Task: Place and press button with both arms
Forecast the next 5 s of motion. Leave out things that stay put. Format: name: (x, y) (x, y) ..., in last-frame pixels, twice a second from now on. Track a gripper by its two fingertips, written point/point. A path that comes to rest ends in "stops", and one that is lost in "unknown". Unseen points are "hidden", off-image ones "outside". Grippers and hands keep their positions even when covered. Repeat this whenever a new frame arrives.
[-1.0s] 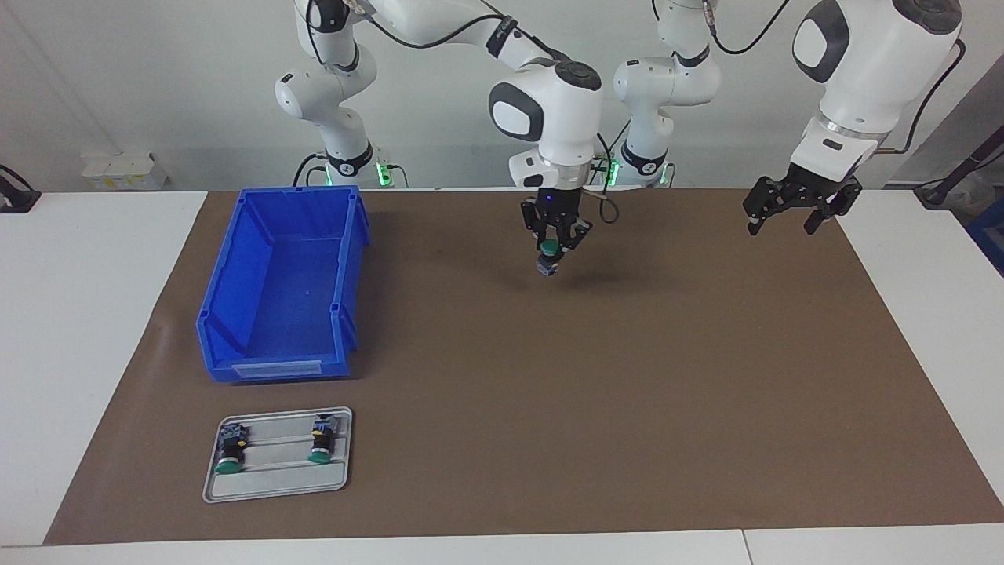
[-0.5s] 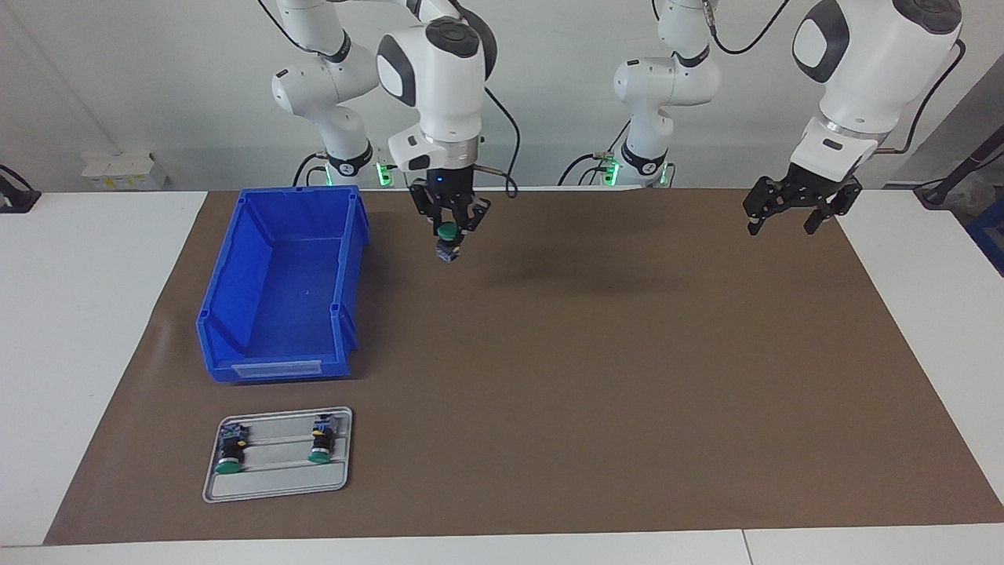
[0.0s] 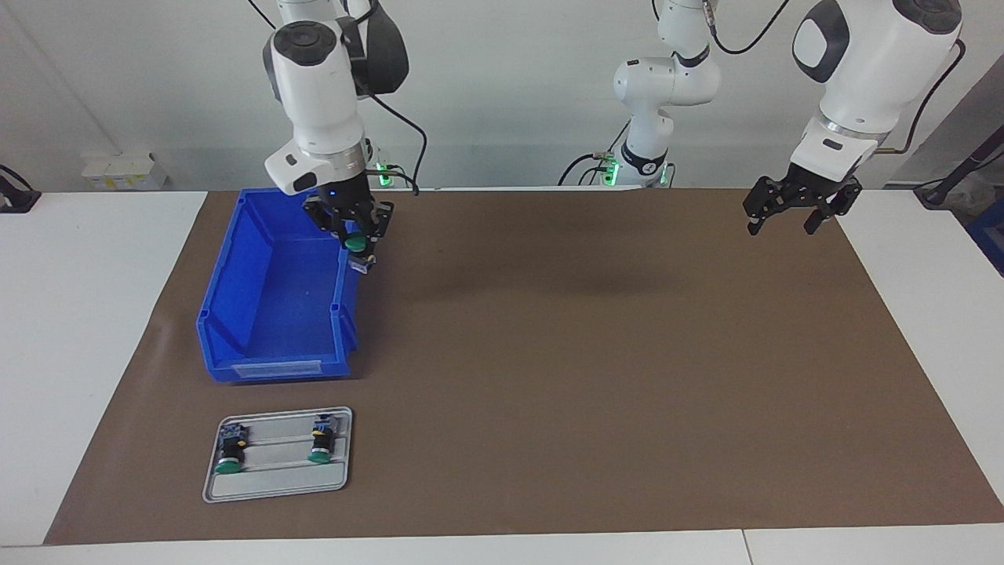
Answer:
green-capped push button: (359, 254) (289, 280) (289, 316) (287, 337) stops
robot's right gripper: (347, 246)/(369, 248) (272, 276)/(296, 272) (269, 323)/(292, 317) (273, 337)/(295, 330) (276, 340)/(297, 333) (271, 340)/(304, 331) (253, 324)/(300, 320) (231, 280)/(282, 283) (213, 238)/(267, 243) (237, 232)/(292, 236) (234, 231)/(289, 237)

